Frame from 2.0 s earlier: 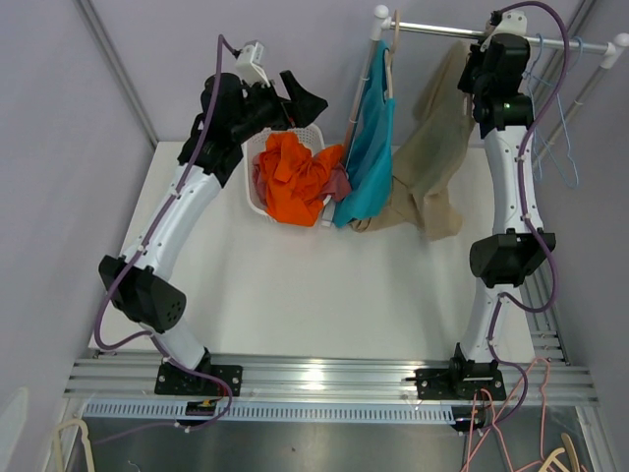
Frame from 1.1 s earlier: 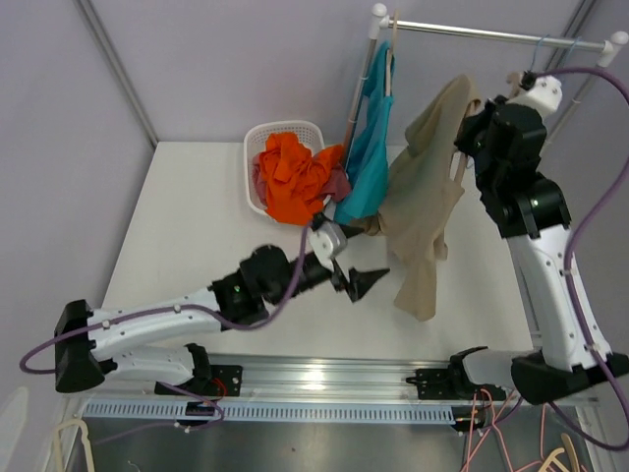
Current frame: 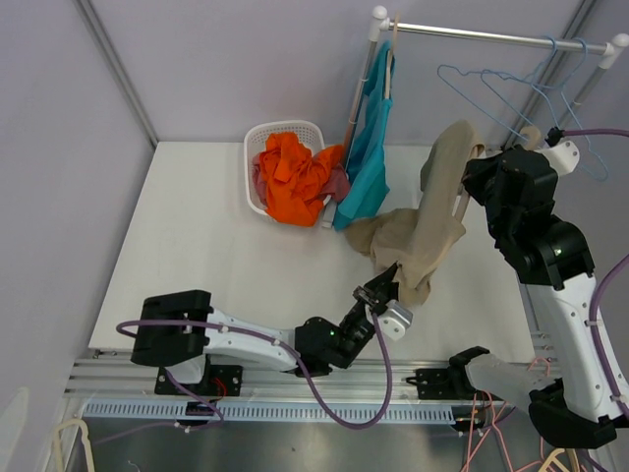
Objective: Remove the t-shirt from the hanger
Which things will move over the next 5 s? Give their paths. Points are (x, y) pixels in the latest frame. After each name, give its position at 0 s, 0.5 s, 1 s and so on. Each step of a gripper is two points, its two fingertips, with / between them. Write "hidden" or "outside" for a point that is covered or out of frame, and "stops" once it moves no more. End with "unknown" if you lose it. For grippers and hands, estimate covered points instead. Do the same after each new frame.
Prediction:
tan t-shirt: (425, 218) (417, 236) (405, 224) (348, 209) (300, 208) (273, 182) (252, 172) (268, 128) (272, 163) (284, 197) (281, 198)
beige plastic hanger: (472, 172) (474, 177) (479, 208) (467, 244) (457, 291) (476, 287) (470, 225) (478, 164) (475, 121) (496, 93) (489, 94)
robot's left gripper: (401, 263)/(401, 263) (376, 315)/(376, 315) (341, 213)/(341, 213) (277, 139)/(277, 139) (264, 128)/(264, 128) (253, 96)/(253, 96) (219, 35)/(219, 35) outside (292, 85)/(292, 85) (323, 182)/(323, 182) (308, 165)/(335, 156)
robot's right gripper: (474, 163)/(474, 163) (488, 147)/(488, 148) (490, 169)/(491, 169) (457, 184)/(457, 184) (452, 264)/(452, 264) (486, 260)/(486, 260) (483, 190)/(483, 190) (495, 132)/(495, 132) (480, 93)/(480, 93) (507, 60)/(507, 60) (496, 63)/(496, 63)

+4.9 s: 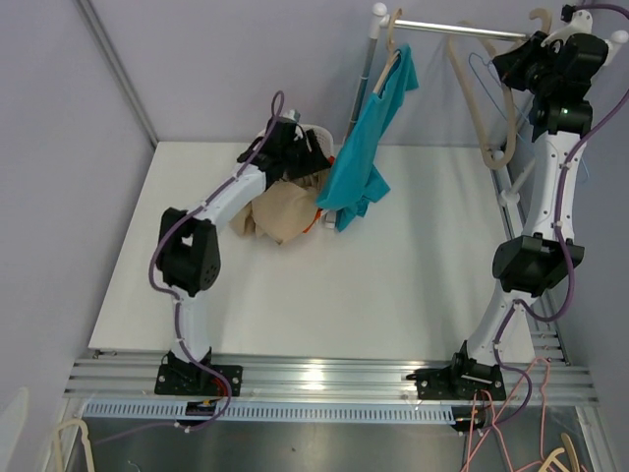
teal t-shirt: (362, 149) (362, 149) (362, 149) (362, 149) (362, 149) (365, 151) (374, 150) (385, 147) (395, 146) (412, 179) (404, 196)
beige plastic hanger: (488, 93) (493, 102) (500, 106) stops
beige plastic hanger: (383, 85) (383, 85) (383, 85) (383, 85) (383, 85) (386, 85) (392, 84) (407, 80) (421, 74) (437, 113) (424, 132)
robot's left gripper: (311, 173)/(331, 165) (283, 137)/(316, 128) (286, 139)/(320, 132) (315, 126)/(349, 122) (324, 115)/(358, 112) (335, 120)/(368, 118) (352, 140)/(384, 142) (296, 133)/(330, 132) (301, 154)/(334, 158) (352, 197)/(381, 227) (378, 241)/(402, 282)
robot's right gripper: (497, 61)/(497, 61) (489, 69)/(495, 73) (480, 73)/(505, 82) (405, 69)/(429, 74) (390, 74)/(410, 78) (379, 65)/(400, 67) (390, 64)/(403, 65) (400, 61)/(402, 61) (423, 56)/(424, 56) (447, 98)/(448, 99) (426, 117)/(427, 118)

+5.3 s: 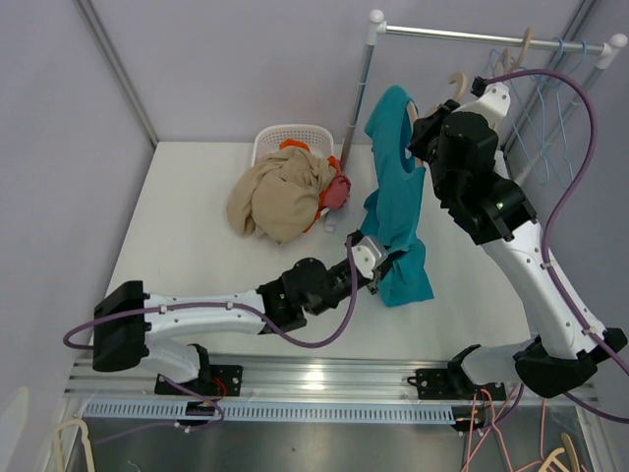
teal t-shirt: (399, 205) (401, 218) (391, 240) (349, 242) (311, 191) (273, 140) (288, 170) (295, 187) (298, 182) stops
beige plastic hanger: (418, 143) (426, 139) (437, 195) (454, 267) (447, 212) (441, 157) (447, 123) (453, 107) (457, 96) (455, 100) (453, 101)
robot's left gripper: (403, 247)/(405, 249) (407, 320)/(407, 320) (379, 254)/(379, 254) (326, 177)/(326, 177) (320, 50)/(320, 50) outside (301, 119)/(301, 119) (315, 187)/(315, 187) (314, 181)/(314, 181) (312, 185)/(312, 185) (301, 172)/(301, 172)
robot's right gripper: (421, 121)/(422, 122) (437, 80)/(438, 81) (421, 155)/(422, 156) (449, 231)/(450, 231) (448, 182)/(449, 183) (447, 121)/(448, 121) (453, 88)/(455, 88) (458, 74)/(459, 74) (465, 59)/(466, 59) (461, 66)/(462, 66) (455, 73)/(456, 73)

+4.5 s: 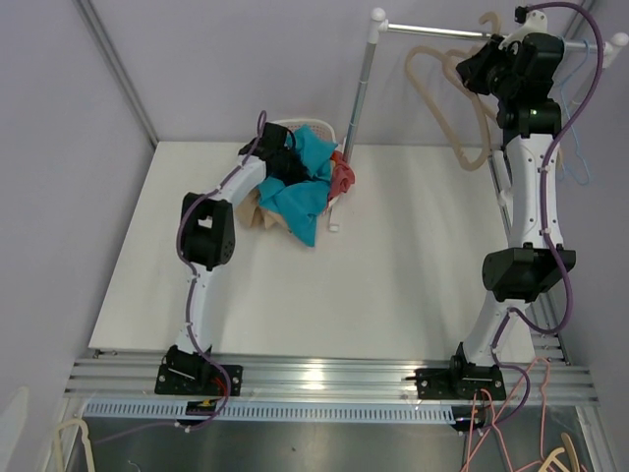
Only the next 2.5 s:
robot's left gripper: (312, 186)/(312, 186) (300, 171)/(301, 171) (296, 176)/(303, 171) (287, 165)/(299, 156) (255, 201)/(284, 197) (245, 255)/(269, 260)
robot's right gripper: (460, 67)/(461, 67) (454, 73)/(457, 74) (457, 75)/(473, 81) (493, 78)/(517, 84) (442, 157)/(471, 163) (396, 253)/(417, 252)

